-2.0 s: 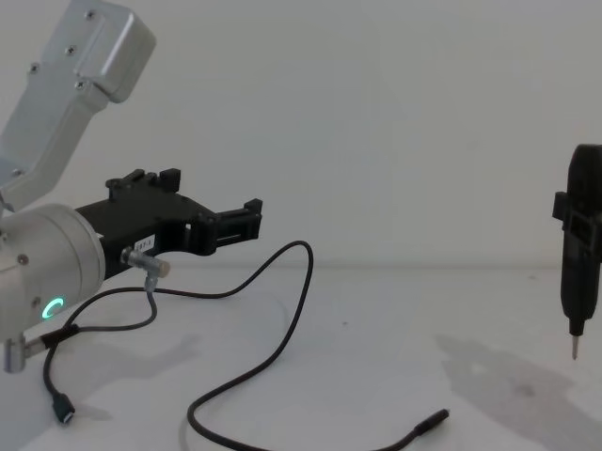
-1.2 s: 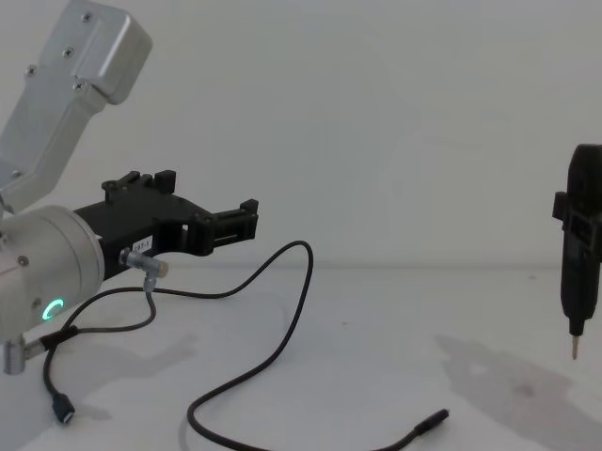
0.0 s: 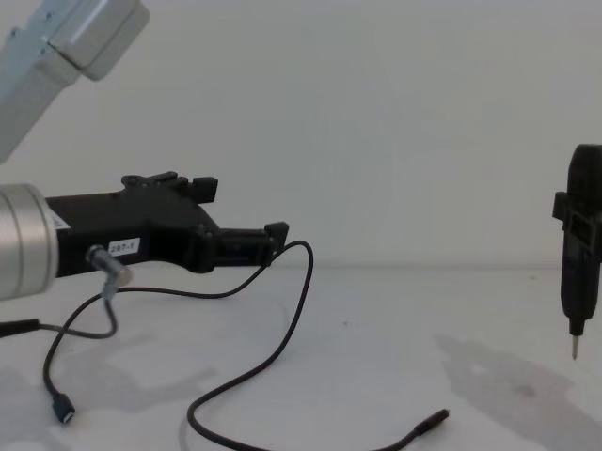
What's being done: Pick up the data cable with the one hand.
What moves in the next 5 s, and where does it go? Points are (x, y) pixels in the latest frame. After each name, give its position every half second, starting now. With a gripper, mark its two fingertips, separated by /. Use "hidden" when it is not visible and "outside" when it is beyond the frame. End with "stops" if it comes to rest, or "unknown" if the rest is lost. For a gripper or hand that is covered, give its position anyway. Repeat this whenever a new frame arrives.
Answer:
black data cable: (243, 351) (243, 351) (243, 351) (243, 351) (243, 351) (243, 351) (243, 351) (243, 351) (243, 351) (237, 347) (228, 339)
left gripper: (212, 188)/(282, 232) (226, 210)/(279, 270) (240, 250)/(287, 325) (255, 290)/(295, 381) (270, 331)/(305, 435) (289, 363)/(319, 449) (302, 380)/(330, 449) (306, 382)/(334, 449) (305, 383)/(333, 449) (310, 398)/(331, 449) (313, 409)/(327, 442)

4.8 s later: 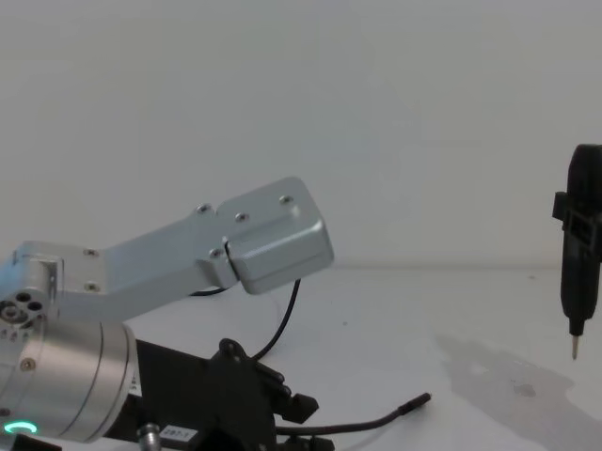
black data cable: (231, 342) (223, 335) (225, 319) (232, 292) (236, 277) (238, 270) (240, 264) stops
black voltage tester pen: (582, 244) (583, 237) (580, 174) (566, 92) (546, 51) (526, 32) (505, 13) (502, 12) (505, 14) stops
left gripper: (313, 410)/(329, 449) (314, 407)/(324, 428) (326, 361)/(334, 375) (341, 282)/(349, 297) (347, 240)/(354, 255) (348, 224)/(355, 239) (349, 208)/(356, 224) stops
right gripper: (559, 205)/(591, 212) (560, 197)/(592, 205) (559, 134)/(592, 143) (552, 44)/(585, 57) outside outside outside outside outside outside outside

